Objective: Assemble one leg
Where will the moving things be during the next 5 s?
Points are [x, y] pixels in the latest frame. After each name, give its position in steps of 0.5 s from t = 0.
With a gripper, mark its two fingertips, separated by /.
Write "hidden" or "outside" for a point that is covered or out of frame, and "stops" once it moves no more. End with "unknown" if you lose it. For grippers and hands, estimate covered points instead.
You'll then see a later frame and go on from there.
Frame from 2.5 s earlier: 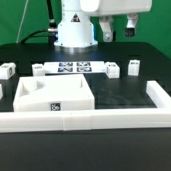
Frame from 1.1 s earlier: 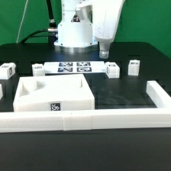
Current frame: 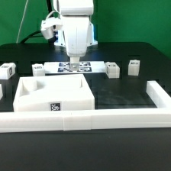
white square tabletop: [53, 94] [53, 94] [53, 94] [53, 94] [54, 95] [62, 94] [91, 95] [109, 97] [116, 97] [117, 97] [118, 97]
gripper: [74, 69]/[71, 60] [65, 77]/[62, 67] [62, 87]/[60, 76] [62, 85]/[60, 78] [61, 82]/[60, 81] [69, 81]/[69, 80] [93, 81]/[93, 80] [110, 85]/[110, 84] [118, 86]/[118, 84] [120, 85]/[119, 84] [120, 88]/[118, 82]

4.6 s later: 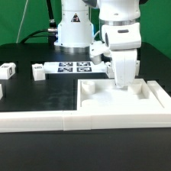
gripper: [120, 85]/[119, 84] [120, 89]/[118, 81] [121, 91]/[117, 79] [121, 75]/[119, 65] [117, 70]/[119, 61] [110, 67]/[126, 60] [116, 62]/[139, 59] [119, 61]/[143, 61] [121, 60]/[144, 60] [123, 59]/[145, 59] [123, 60]/[145, 61]

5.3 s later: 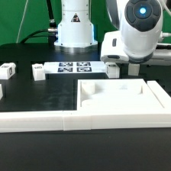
white table leg with tags: [134, 68] [135, 68] [135, 67] [135, 60] [136, 51] [138, 53] [142, 52] [146, 52] [145, 55] [145, 57] [144, 61]
gripper: [124, 64]/[146, 65] [126, 65]/[145, 65] [131, 65]/[140, 65] [130, 60]/[140, 60] [130, 49]/[141, 49] [131, 52]/[142, 51] [135, 49]/[147, 48] [138, 48]/[150, 46] [137, 48]/[150, 46] [135, 56]/[148, 53] [133, 60]/[146, 57]

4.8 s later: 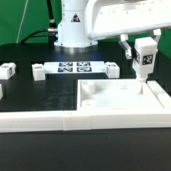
white table leg with tags: [144, 59] [145, 67] [147, 78] [149, 80] [150, 81] [149, 84] [149, 85] stops
gripper: [135, 58]/[149, 55] [134, 66]/[148, 64] [136, 77]/[150, 75] [140, 79]/[154, 76] [139, 77]/[153, 75] [138, 82]/[152, 79] [137, 85]/[154, 82] [131, 86]/[160, 81] [133, 69]/[165, 64] [134, 73]/[164, 66] [135, 76]/[165, 68]

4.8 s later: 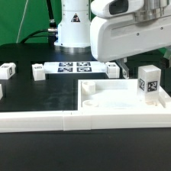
white square tabletop: [118, 97] [119, 97] [121, 97] [122, 97] [122, 97] [122, 97] [122, 97] [122, 97] [122, 97] [120, 97] [120, 97]
white table leg with tags: [149, 85] [150, 85] [152, 85] [152, 85] [153, 85] [155, 84] [153, 85] [152, 85] [150, 85] [147, 85] [147, 85]
gripper: [132, 76]/[162, 68] [141, 75]/[162, 69] [144, 74]/[158, 70] [145, 72]/[161, 71] [149, 71]/[162, 73] [154, 70]/[166, 74] [146, 70]/outside [141, 75]/outside [128, 78]/[158, 71] [136, 77]/[150, 73] [138, 76]/[153, 74]

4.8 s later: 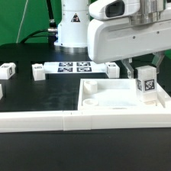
white square tabletop: [119, 97] [120, 96] [122, 96] stops
white table leg with tags: [146, 85] [149, 85] [151, 85] stops
gripper: [136, 77]/[150, 73] [145, 75]/[160, 75] [150, 73]/[161, 76] [147, 72]/[165, 77] [137, 76]/outside [140, 80]/outside [144, 80]/[166, 75] [146, 80]/[160, 77] [144, 79]/[160, 79] [148, 78]/[161, 81] [151, 77]/[162, 81]

